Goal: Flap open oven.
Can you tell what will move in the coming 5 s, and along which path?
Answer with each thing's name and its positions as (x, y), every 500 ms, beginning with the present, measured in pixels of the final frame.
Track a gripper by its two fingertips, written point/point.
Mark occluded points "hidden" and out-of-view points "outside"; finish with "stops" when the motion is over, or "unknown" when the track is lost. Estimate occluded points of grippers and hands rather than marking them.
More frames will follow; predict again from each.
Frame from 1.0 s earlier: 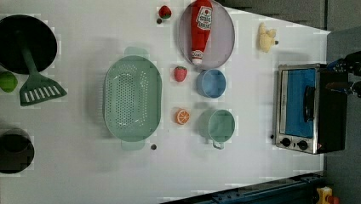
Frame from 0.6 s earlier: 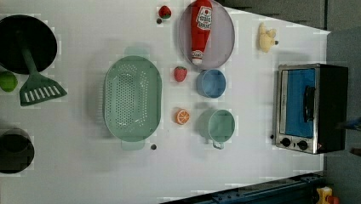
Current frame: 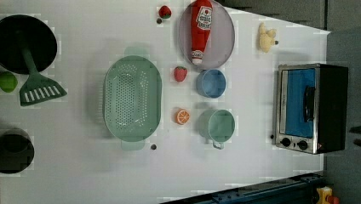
blue oven door with black handle: (300, 103) (300, 103) (300, 103) (300, 103) (300, 103) (300, 103) (300, 103) (300, 103) (294, 103) (287, 103) (278, 102)
robot gripper: (349, 131)/(353, 142) (332, 133)/(335, 138) (330, 122)/(331, 124) (328, 114)/(328, 117) (319, 107)/(319, 109) (311, 106)/(311, 109) (308, 105)/(308, 108) (306, 104)/(306, 107) (295, 103)/(295, 105) (281, 101)/(281, 104) (270, 101)/(270, 104)

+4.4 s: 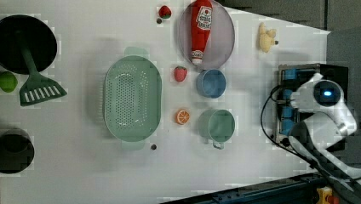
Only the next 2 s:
blue oven door with black handle: (289, 103) (280, 102) (271, 102) stops
robot gripper: (284, 101)/(284, 104) (272, 101)/(272, 104) (261, 101)/(261, 104) (254, 101)/(254, 103) (276, 95)/(276, 99)

